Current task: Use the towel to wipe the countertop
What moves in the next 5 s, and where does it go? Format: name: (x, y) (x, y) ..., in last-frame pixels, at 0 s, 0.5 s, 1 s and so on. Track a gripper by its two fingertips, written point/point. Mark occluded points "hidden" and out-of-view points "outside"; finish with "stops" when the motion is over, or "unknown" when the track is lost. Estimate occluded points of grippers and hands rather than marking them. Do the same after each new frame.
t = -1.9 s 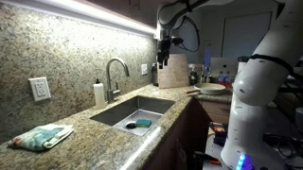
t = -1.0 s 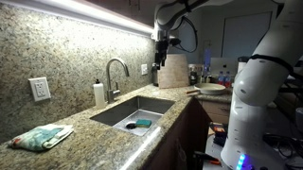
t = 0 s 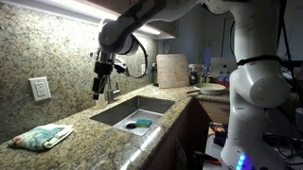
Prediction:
green and white patterned towel: (42, 137) (42, 137) (42, 137) (42, 137) (42, 137) (42, 137) (42, 137) (42, 137) (43, 138) (48, 139) (61, 136)
gripper: (102, 94)/(97, 99) (90, 95)/(83, 101) (75, 102)/(68, 109) (65, 106)/(60, 115) (62, 107)/(56, 115) (48, 118)/(38, 131) (39, 135)/(27, 151) (42, 139)/(34, 149) (40, 147)/(37, 149) (48, 151)/(46, 152) (68, 147)/(67, 148)

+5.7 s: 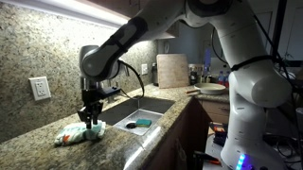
green and white patterned towel: (80, 133) (80, 133) (80, 133) (80, 133) (81, 133) (83, 132) (86, 132) (83, 135) (59, 149) (41, 160) (47, 157)
gripper: (95, 125)/(89, 129) (101, 103)/(90, 109) (93, 111)/(80, 119) (82, 128)/(68, 139) (82, 135)/(70, 146) (83, 134)/(77, 140) (92, 132)/(90, 133) (81, 142)/(81, 142) (50, 164)/(50, 164) outside outside

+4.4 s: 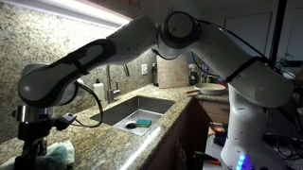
green and white patterned towel: (40, 161) (43, 159) (65, 149) (92, 137) (93, 137) (85, 145) (64, 158) (42, 168) (41, 168) (51, 164) (72, 155)
gripper: outside outside (62, 158)/(62, 158) (93, 143)/(92, 143) (93, 145)/(93, 145) (87, 152)/(87, 152) outside outside outside outside outside

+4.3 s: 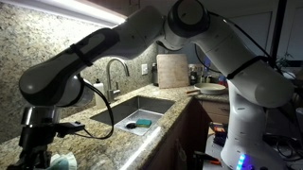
green and white patterned towel: (42, 168) (63, 159) (84, 150) (105, 141) (115, 138) (109, 147) (92, 158) (72, 168) (68, 168) (64, 168) (64, 168)
gripper: outside outside (75, 165)/(75, 165) (103, 147)/(103, 147) (115, 143)/(115, 143) (109, 153)/(109, 153) outside outside outside outside outside

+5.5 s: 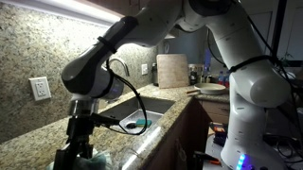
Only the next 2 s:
green and white patterned towel: (79, 166) (104, 150) (114, 145) (117, 147) (110, 159)
gripper: outside (101, 159)/(100, 159) (119, 146)/(119, 146) (115, 152)/(115, 152) outside

